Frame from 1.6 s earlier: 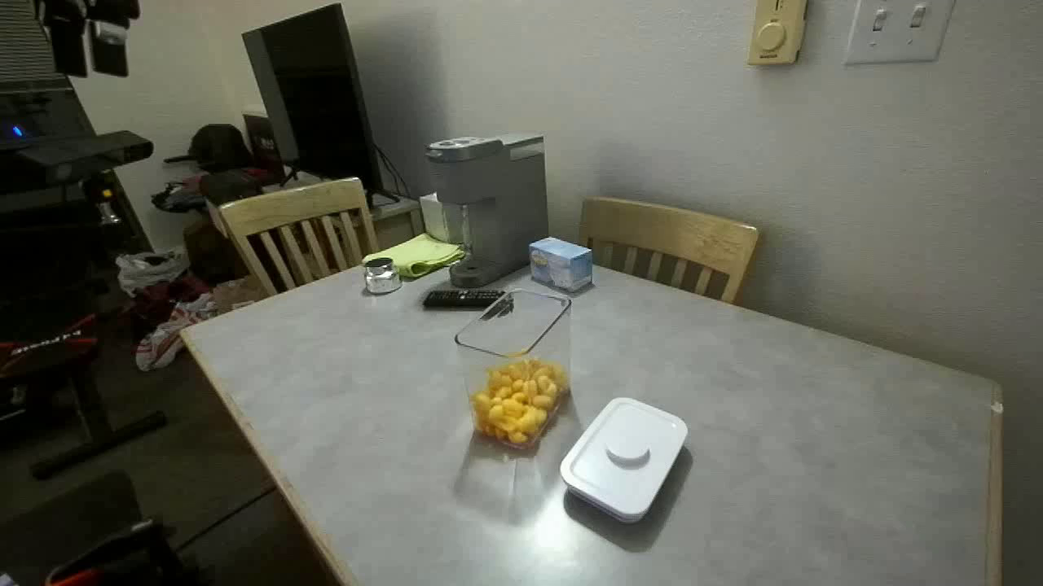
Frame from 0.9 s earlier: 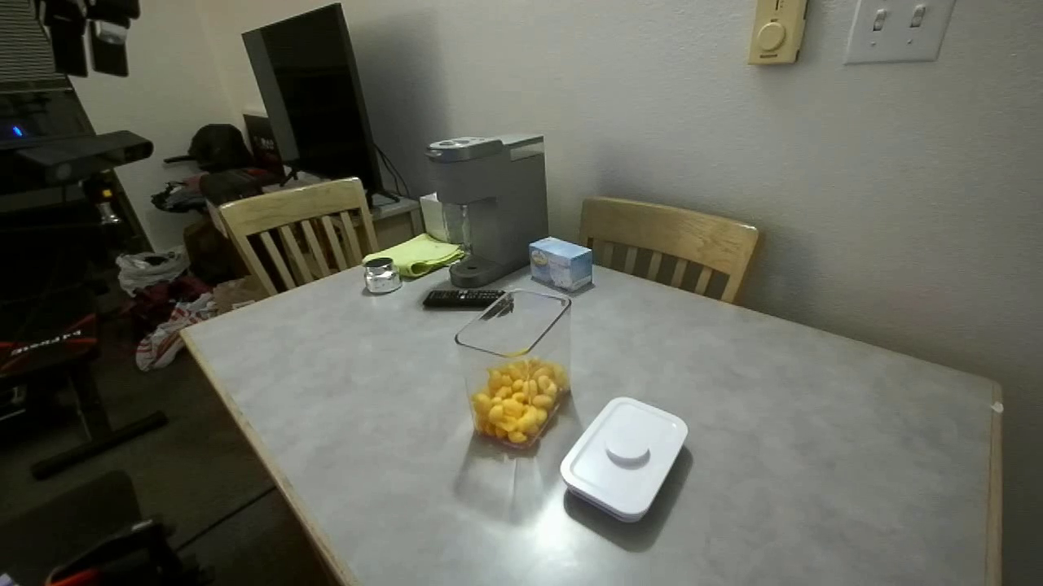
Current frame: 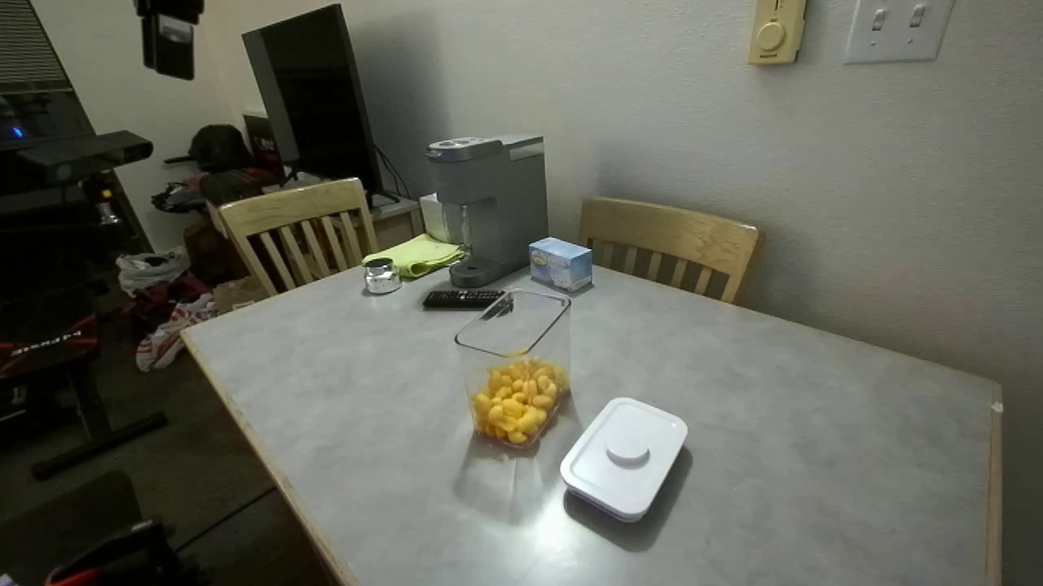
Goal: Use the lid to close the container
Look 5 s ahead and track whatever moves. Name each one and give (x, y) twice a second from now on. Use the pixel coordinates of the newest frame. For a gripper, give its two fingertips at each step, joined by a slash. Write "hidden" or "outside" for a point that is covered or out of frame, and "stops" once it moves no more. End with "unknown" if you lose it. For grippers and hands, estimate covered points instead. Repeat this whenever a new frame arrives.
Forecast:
gripper: (181, 73)/(165, 67) (269, 85)/(252, 70) (389, 120)/(363, 98) (473, 149)/(443, 122) (476, 154)/(445, 125) (541, 196)/(484, 165) (578, 245)/(492, 217) (600, 270)/(501, 244) (662, 284)/(566, 269) (673, 336)/(601, 323) (673, 360)/(610, 350)

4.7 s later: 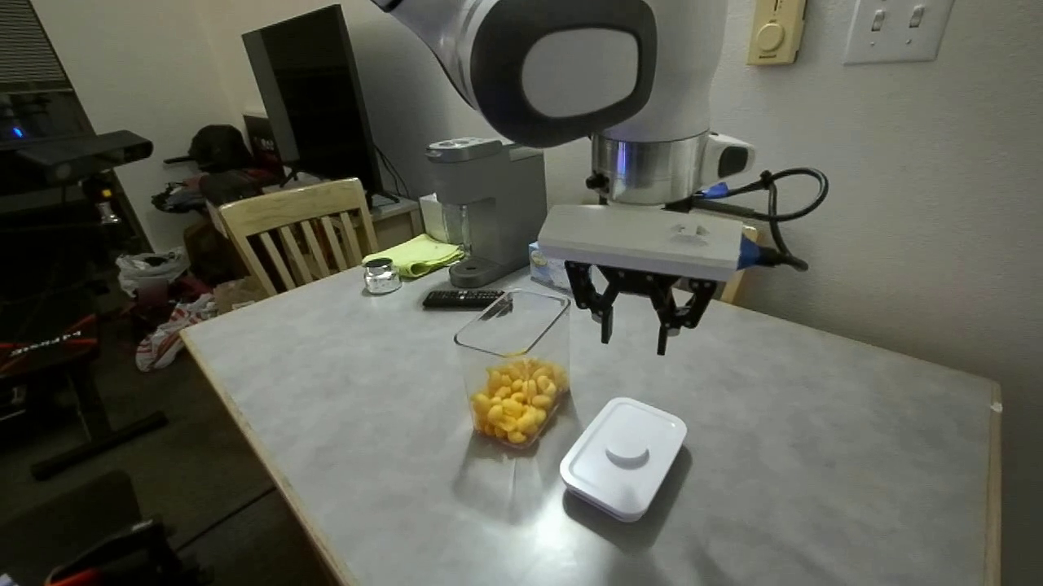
gripper: (661, 351)/(609, 342) (691, 376)/(609, 363) (687, 430)/(606, 407) (670, 411)/(596, 390) (681, 436)/(606, 410) (666, 444)/(593, 415) (656, 452)/(586, 425) (659, 457)/(589, 430) (655, 456)/(595, 433) (647, 457)/(602, 440) (650, 459)/(603, 441)

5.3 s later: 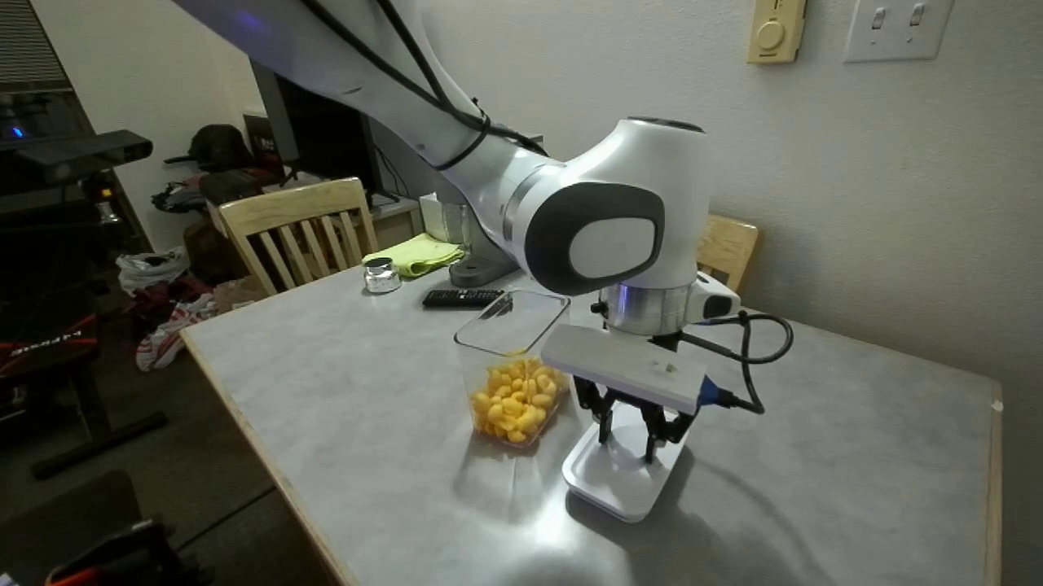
white lid: (626, 459) (643, 424) (658, 384) (653, 307) (635, 262) (610, 253) (584, 255) (559, 255) (536, 253) (519, 261) (507, 275)
gripper: (646, 459)/(606, 443) (650, 454)/(610, 439) (684, 386)/(641, 375) (683, 302)/(637, 297) (660, 249)/(616, 247) (637, 241)/(595, 240) (607, 248)/(568, 246) (582, 250)/(544, 246) (557, 247)/(519, 241) (545, 254)/(507, 247) (532, 273)/(493, 264)

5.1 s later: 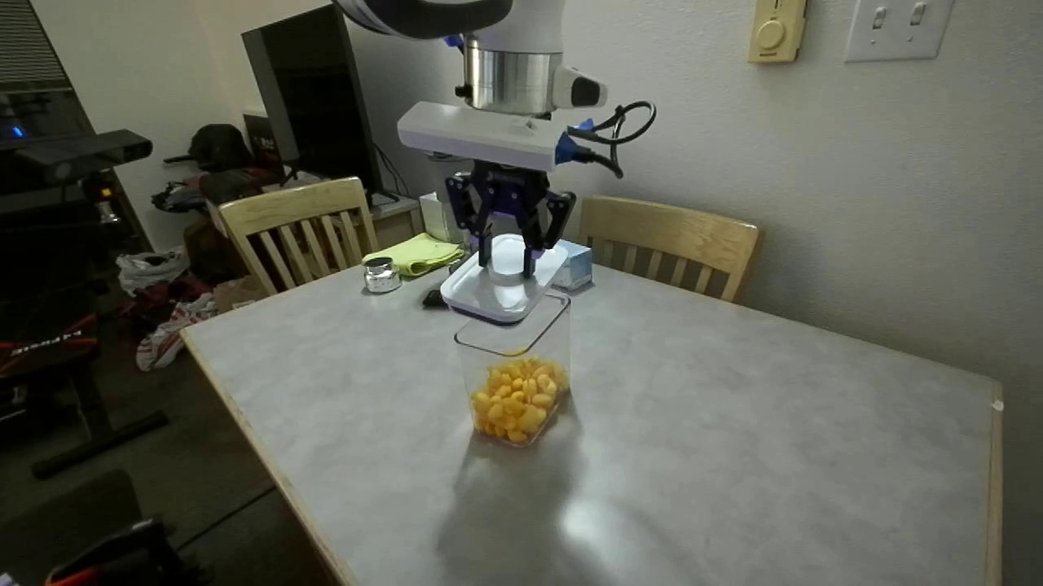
white lid: (504, 278) (501, 293) (498, 308) (497, 307) (501, 308) (510, 311) (519, 314) stops
gripper: (528, 276)/(489, 267) (518, 289)/(479, 276) (517, 317)/(479, 302) (516, 307)/(478, 293) (523, 308)/(485, 296) (531, 309)/(493, 296) (542, 314)/(505, 301) (545, 312)/(508, 300) (556, 303)/(494, 284) (554, 274)/(508, 260) (552, 278)/(541, 275)

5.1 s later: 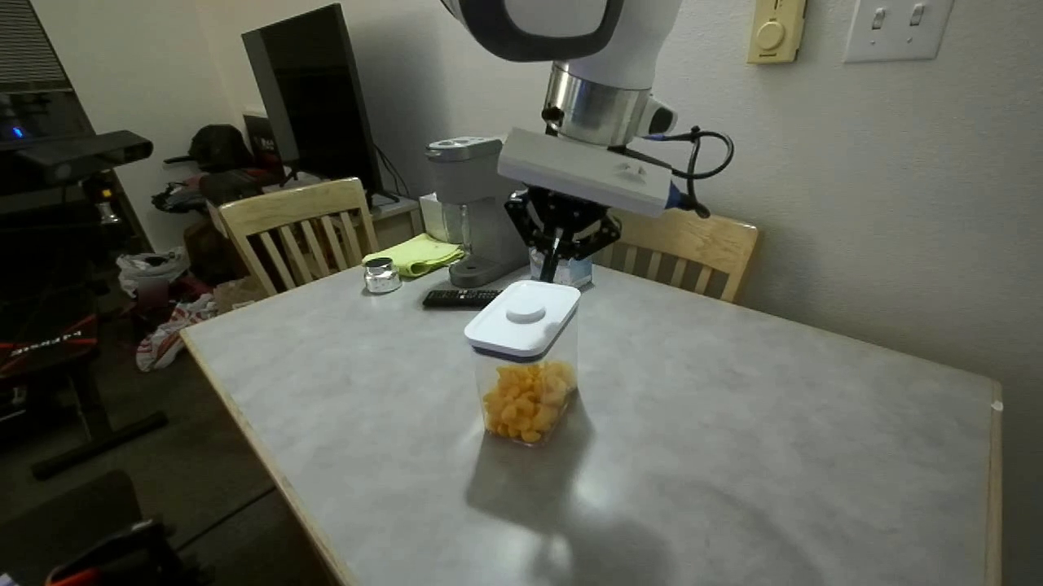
gripper: (551, 281)/(545, 280) (536, 290)/(535, 290) (521, 293)/(520, 293) (513, 311)/(513, 311) (507, 307)/(506, 307) (507, 313)/(507, 313) (510, 315)/(509, 315) stops

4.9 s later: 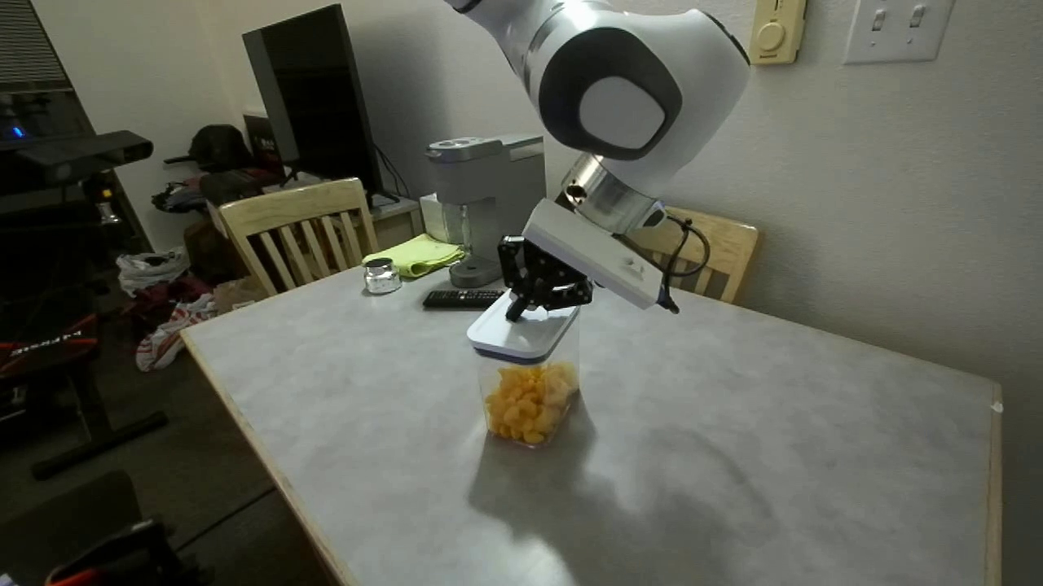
white lid: (525, 322) (531, 322) (543, 321) (555, 319) stops
clear container with yellow snacks: (528, 370) (534, 370) (544, 369) (555, 368) stops
gripper: (512, 320)/(511, 320) (518, 319)/(518, 319) (535, 317)/(535, 317) (544, 305)/(544, 305) (554, 298)/(554, 298) (567, 310)/(567, 310) (569, 317)/(569, 317) (569, 319)/(568, 319) (569, 318)/(569, 317) (577, 304)/(577, 304) (584, 278)/(583, 278)

